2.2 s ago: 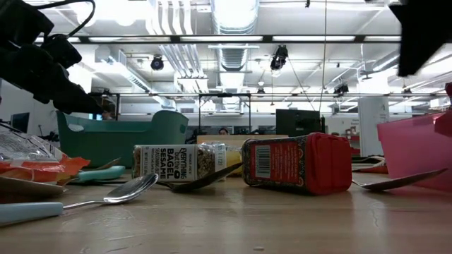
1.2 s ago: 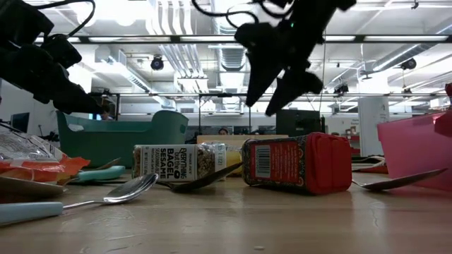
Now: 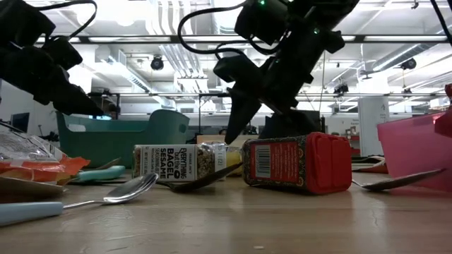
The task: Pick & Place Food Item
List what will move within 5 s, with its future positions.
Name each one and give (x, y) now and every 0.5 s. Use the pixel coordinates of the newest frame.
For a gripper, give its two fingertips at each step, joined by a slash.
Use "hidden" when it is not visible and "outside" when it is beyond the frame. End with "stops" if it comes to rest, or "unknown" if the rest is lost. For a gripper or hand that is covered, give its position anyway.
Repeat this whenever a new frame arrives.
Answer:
yellow snack bag: (222, 159) (220, 159) (216, 155) (212, 144) (233, 114) (270, 75) (309, 52) (352, 20) (403, 4) hidden hidden
robot's right gripper: (228, 143)/(251, 155) (222, 160)/(241, 169) (218, 145)/(219, 146) (221, 126)/(221, 126) (234, 85)/(234, 85) (271, 42)/(271, 42) (307, 10)/(307, 10) outside outside outside outside

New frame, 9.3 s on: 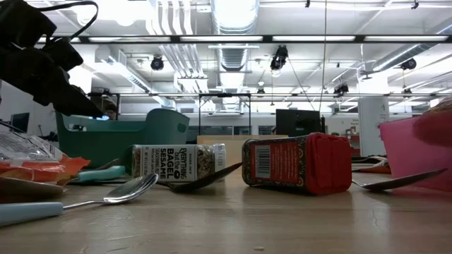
robot's left gripper: (102, 116)/(93, 109) (102, 116)/(93, 109) (102, 116)/(94, 109) (125, 79)/(124, 69) (128, 61)/(123, 44) (127, 48)/(109, 21) (89, 111)/(76, 88) (77, 134)/(70, 104) (85, 144)/(57, 117) (67, 181)/(30, 168) (48, 177)/(34, 170)
robot's right gripper: outside outside/(411, 23) outside/(343, 0) outside outside/(340, 2) (345, 1)/(337, 5) (349, 9)/(340, 12) (353, 14)/(343, 16) (355, 20)/(344, 21) stops

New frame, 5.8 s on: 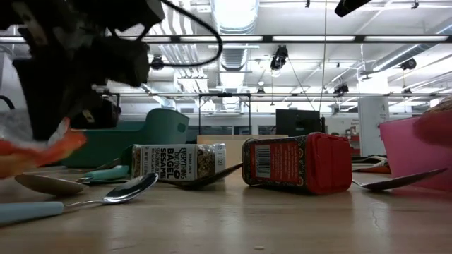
orange ramen packet: (25, 144) (117, 87) (195, 43) (210, 45) (215, 41) (218, 33) (219, 24) (221, 27) (223, 30) (232, 36) (272, 41)
robot's left gripper: (43, 137)/(43, 137) (152, 47)/(152, 47) (199, 4)/(199, 4) (209, 26)/(209, 26) (215, 13)/(215, 13) outside outside outside outside (222, 5)/outside (214, 12)/outside
robot's right gripper: (346, 10)/(338, 16) (307, 24)/(317, 35) (263, 40)/(278, 45) outside/(265, 12) outside/(251, 9) outside/(242, 13) outside/(234, 7) (228, 1)/(228, 1) (228, 1)/(228, 1) (235, 6)/(235, 6) (266, 16)/(266, 16)

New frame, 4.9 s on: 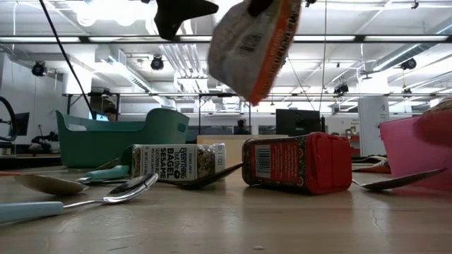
orange ramen packet: (255, 44) (339, 31) (422, 18) hidden hidden hidden hidden hidden hidden hidden hidden
robot's left gripper: (217, 9)/outside (204, 18)/outside (204, 18)/outside (204, 20)/outside (204, 20)/outside (204, 21)/outside stops
robot's right gripper: (254, 16)/(254, 16) outside outside outside outside outside outside outside outside outside outside

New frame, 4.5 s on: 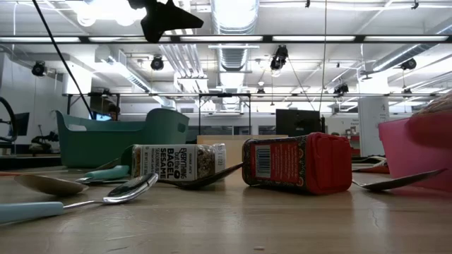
robot's left gripper: (203, 24)/outside (203, 24)/outside (205, 19)/outside (206, 19)/outside stops
robot's right gripper: outside outside outside outside outside outside outside outside outside outside/(407, 10) (383, 11)/(346, 24)

